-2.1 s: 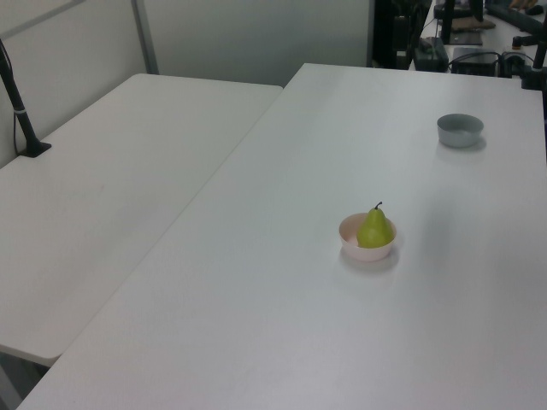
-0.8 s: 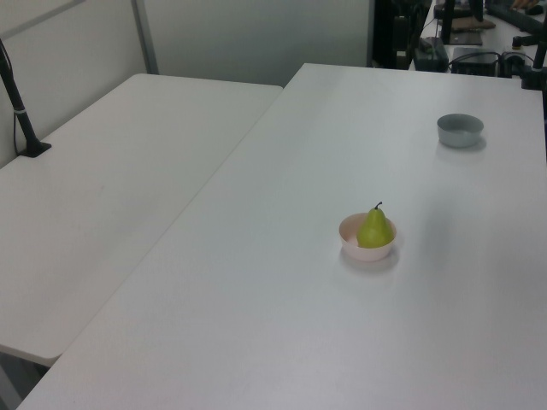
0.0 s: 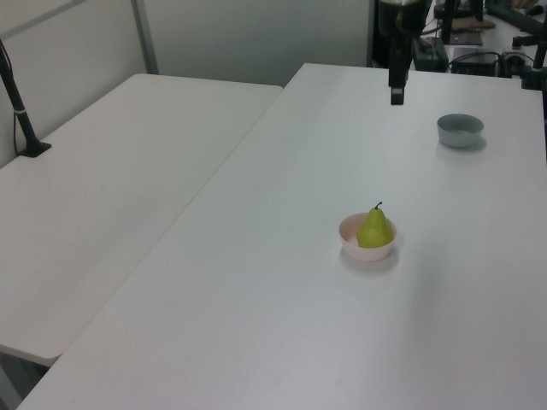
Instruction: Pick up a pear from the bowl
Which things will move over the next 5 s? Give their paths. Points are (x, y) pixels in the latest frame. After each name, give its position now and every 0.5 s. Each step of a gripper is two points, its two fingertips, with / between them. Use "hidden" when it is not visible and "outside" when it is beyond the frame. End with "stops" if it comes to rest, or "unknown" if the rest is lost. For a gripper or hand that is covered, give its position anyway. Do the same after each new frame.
green pear: (375, 231) (375, 231) (375, 231) (375, 231) (375, 231) (375, 231) (375, 231) (375, 231) (374, 230) (372, 217) (371, 167)
gripper: (402, 80)/(397, 102) (403, 99)/(402, 123) (390, 150)/(390, 176) (383, 186)/(384, 212) (381, 203)/(382, 230) (378, 212)/(379, 239) (375, 217)/(377, 243) (374, 219)/(376, 245) (374, 221)/(376, 245) (371, 213)/(372, 237) (367, 167)/(366, 190)

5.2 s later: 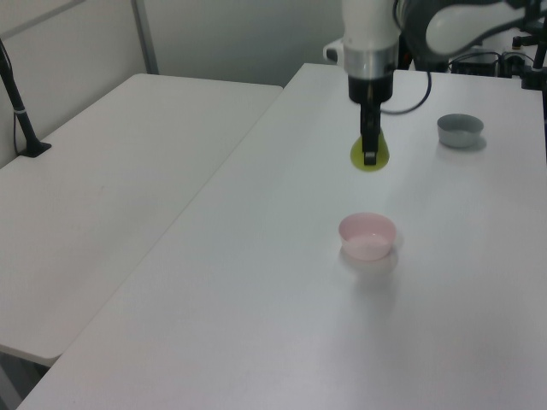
green pear: (370, 149) (375, 115) (379, 85) (371, 89) (360, 125) (357, 151) (356, 159) stops
gripper: (370, 143)/(369, 167) (377, 108)/(374, 128) (388, 71)/(384, 87) (373, 78)/(368, 94) (365, 121)/(360, 138) (359, 147)/(354, 164) (359, 150)/(354, 167) (359, 147)/(353, 167) (359, 118)/(353, 137) (383, 78)/(375, 96) (403, 53)/(392, 70)

